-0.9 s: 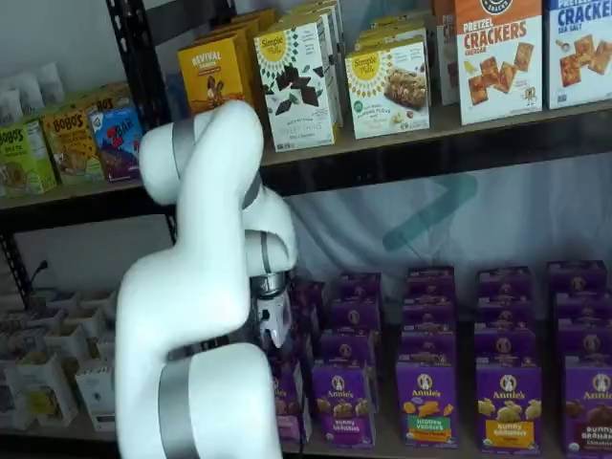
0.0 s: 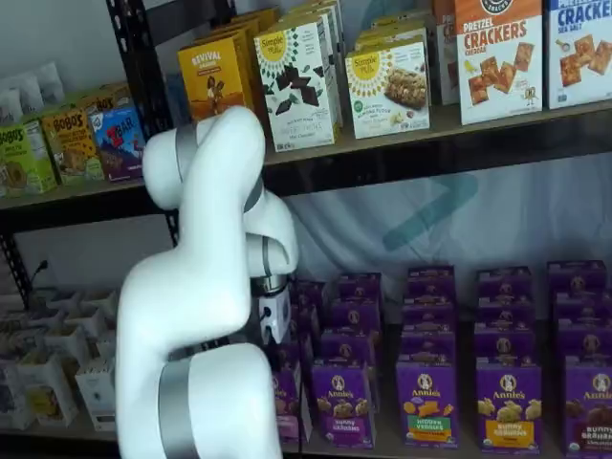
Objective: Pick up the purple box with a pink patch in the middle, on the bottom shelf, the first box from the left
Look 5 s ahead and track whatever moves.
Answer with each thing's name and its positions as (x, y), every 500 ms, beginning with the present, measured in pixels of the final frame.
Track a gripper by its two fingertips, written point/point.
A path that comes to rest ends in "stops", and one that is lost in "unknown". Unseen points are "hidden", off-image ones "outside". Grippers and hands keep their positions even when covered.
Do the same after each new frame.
gripper: (276, 366)/(286, 341) (276, 369)/(287, 343) (280, 377)/(290, 350) (283, 385)/(293, 359) (282, 390)/(291, 363) (283, 389)/(290, 368) (283, 389)/(290, 370) (283, 387)/(288, 374) (284, 386)/(287, 375) (283, 387)/(287, 376) (276, 385)/(280, 374)

